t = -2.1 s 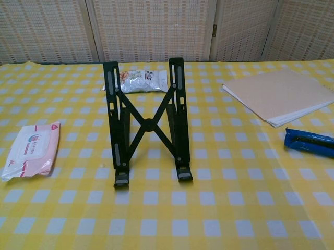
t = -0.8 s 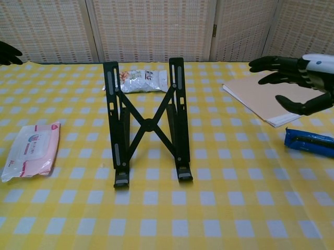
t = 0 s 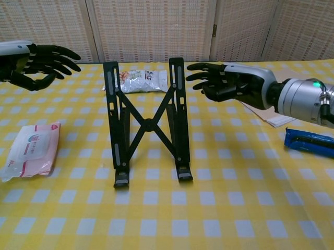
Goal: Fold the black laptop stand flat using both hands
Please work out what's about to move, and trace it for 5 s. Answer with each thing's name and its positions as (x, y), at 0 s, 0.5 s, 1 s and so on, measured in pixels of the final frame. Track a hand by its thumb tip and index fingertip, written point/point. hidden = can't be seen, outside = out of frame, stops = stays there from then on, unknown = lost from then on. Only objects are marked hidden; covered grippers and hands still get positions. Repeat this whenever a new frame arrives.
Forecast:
black folding laptop stand: (149, 123) (144, 125) (139, 130) (146, 141) (147, 142) (148, 143) (147, 147) (146, 149) stops
left robot hand: (55, 75)/(80, 58) (55, 86)/(76, 61) (53, 104)/(81, 71) (37, 137)/(82, 102) (48, 148)/(92, 116) (50, 154)/(94, 123) (50, 154)/(94, 124) (51, 156)/(95, 125) (51, 157)/(94, 126) (50, 157)/(93, 127) (51, 159)/(92, 132)
right robot hand: (202, 87)/(187, 68) (167, 107)/(159, 81) (181, 136)/(156, 96) (202, 160)/(168, 109) (204, 161)/(173, 110) (196, 173)/(169, 128) (194, 178)/(169, 138) (194, 164)/(171, 127) (190, 154)/(169, 129) (189, 159)/(163, 153) (195, 169)/(169, 144)

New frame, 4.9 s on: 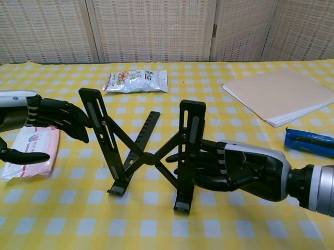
left robot hand: (50, 157)/(93, 127) (59, 166)/(89, 149) (81, 178)/(99, 164) (97, 173)/(110, 162) (103, 168)/(121, 155) (105, 169)/(123, 156) (108, 172)/(125, 159) (108, 174)/(126, 161) (99, 172)/(121, 158) (90, 165)/(113, 152) (85, 161)/(109, 147)
right robot hand: (193, 179)/(166, 160) (206, 131)/(181, 81) (212, 116)/(190, 69) (214, 117)/(192, 72) (217, 119)/(195, 74) (221, 119)/(198, 74) (223, 119)/(200, 74) (224, 118)/(202, 74) (229, 148)/(205, 99) (215, 177)/(197, 133) (197, 187)/(184, 151)

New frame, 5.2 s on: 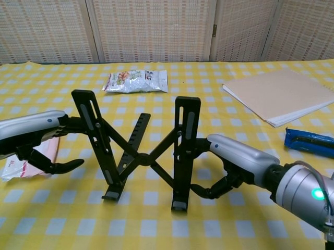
black folding laptop stand: (141, 151) (134, 140) (134, 142) (134, 142) (133, 143) (132, 144) (134, 143) (141, 132) (148, 137) (150, 145) (150, 145)
left robot hand: (84, 161)/(109, 145) (82, 155)/(106, 137) (80, 156)/(105, 137) (79, 156)/(105, 138) (79, 157)/(104, 138) (78, 155)/(104, 137) (79, 153)/(105, 133) (69, 139)/(100, 111) (61, 121)/(89, 96) (68, 117)/(95, 89) (92, 122)/(120, 88)
right robot hand: (191, 186)/(180, 152) (183, 169)/(174, 139) (186, 173)/(176, 144) (182, 174)/(175, 146) (178, 176)/(173, 149) (174, 176)/(170, 145) (174, 173)/(168, 135) (168, 139)/(165, 94) (186, 105)/(184, 61) (203, 110)/(180, 66) (209, 132)/(167, 89)

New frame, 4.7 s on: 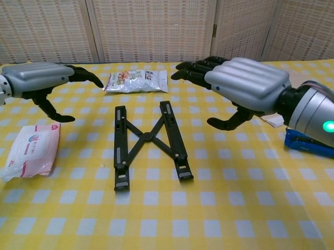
black folding laptop stand: (150, 145) (150, 145) (150, 145) (150, 145) (150, 145) (146, 145) (142, 149) (137, 154) (136, 157) stops
left robot hand: (75, 120)/(103, 87) (104, 124)/(132, 89) (115, 126)/(141, 92) (110, 128)/(136, 93) (112, 131)/(138, 96) (114, 134)/(139, 98) (116, 139)/(143, 102) (117, 141)/(144, 104) (101, 123)/(126, 83) (76, 110)/(99, 66) (64, 107)/(86, 63)
right robot hand: (207, 121)/(171, 78) (211, 139)/(164, 97) (207, 145)/(159, 107) (198, 151)/(150, 115) (187, 154)/(139, 122) (179, 154)/(129, 125) (167, 155)/(114, 124) (158, 161)/(102, 131) (161, 168)/(100, 138) (173, 171)/(107, 156) (167, 169)/(106, 163)

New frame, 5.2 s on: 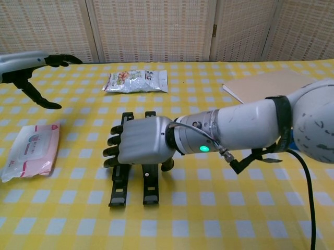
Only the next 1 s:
left robot hand: (61, 107)/(82, 63) (61, 109)/(81, 65) (59, 103)/(79, 57)
right robot hand: (162, 169)/(104, 165) (154, 168)/(120, 166) (152, 157)/(97, 142)

